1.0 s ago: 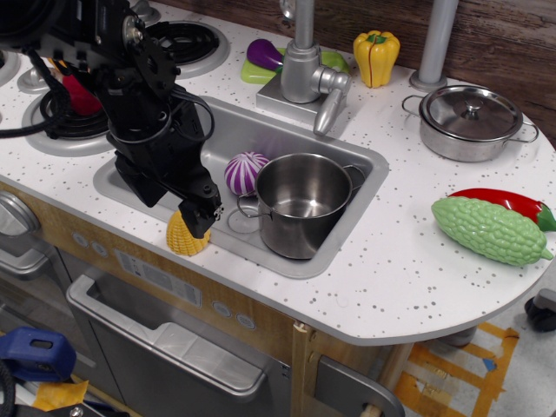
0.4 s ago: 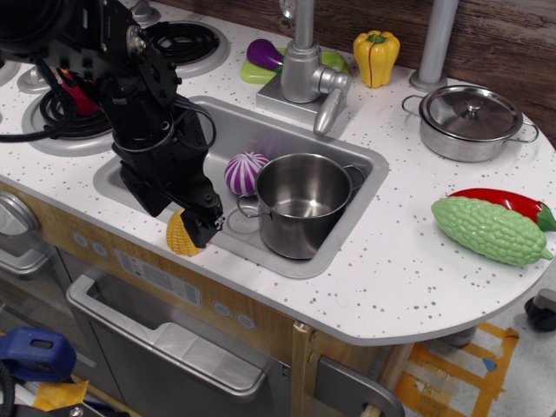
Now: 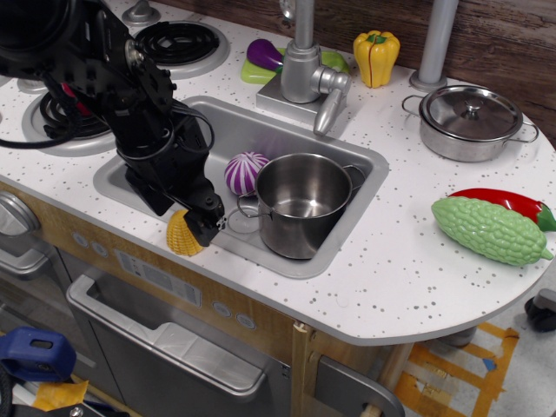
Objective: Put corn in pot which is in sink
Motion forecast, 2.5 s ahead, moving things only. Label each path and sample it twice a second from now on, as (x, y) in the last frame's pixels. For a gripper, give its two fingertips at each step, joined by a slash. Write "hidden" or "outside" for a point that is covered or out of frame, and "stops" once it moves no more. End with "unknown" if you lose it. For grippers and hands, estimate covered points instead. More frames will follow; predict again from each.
yellow toy corn: (188, 232) (188, 233) (183, 237) (209, 196) (256, 173) (288, 197)
black robot gripper: (160, 214)/(204, 245) (164, 226)/(204, 254) (167, 235)/(199, 255) (193, 194)/(225, 213) (240, 171)/(271, 190) (261, 162)/(298, 186)

